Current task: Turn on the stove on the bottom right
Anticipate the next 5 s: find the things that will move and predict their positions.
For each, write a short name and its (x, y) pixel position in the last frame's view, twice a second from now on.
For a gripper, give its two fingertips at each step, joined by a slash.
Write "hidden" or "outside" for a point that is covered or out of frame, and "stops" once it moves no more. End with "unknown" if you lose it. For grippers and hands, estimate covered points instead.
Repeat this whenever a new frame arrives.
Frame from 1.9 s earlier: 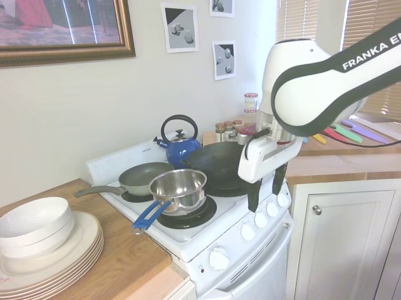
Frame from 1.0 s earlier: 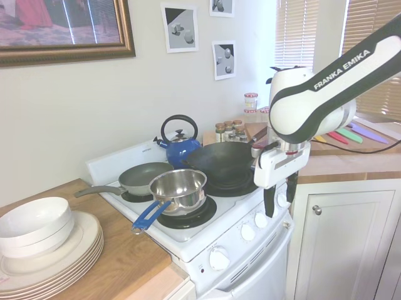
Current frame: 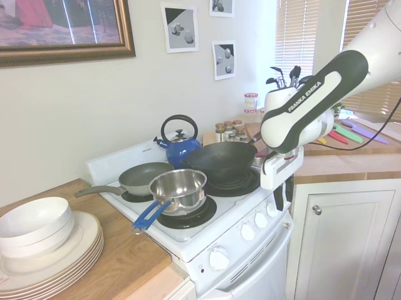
gripper: (288, 201)/(281, 208) (288, 200)/(286, 202) (291, 198)/(291, 198) (292, 196)/(292, 196) (289, 197)/(289, 197) (288, 198)/(288, 198) (286, 194)/(286, 194) (286, 191)/(286, 191) (286, 194)/(286, 194) (284, 195)/(284, 195) (282, 196)/(282, 196)

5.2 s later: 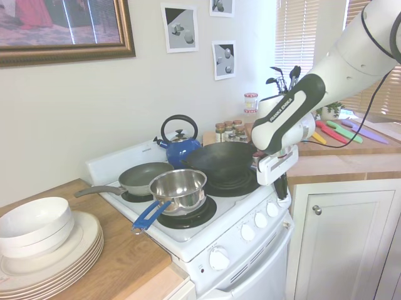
gripper: (282, 197)/(282, 197) (282, 198)/(282, 198) (281, 200)/(281, 200) (282, 203)/(282, 203) (284, 205)/(284, 205) (285, 207)/(285, 207) (285, 208)/(285, 208) (285, 208)/(285, 208) (281, 205)/(281, 205) (276, 204)/(276, 204) (281, 203)/(275, 207)

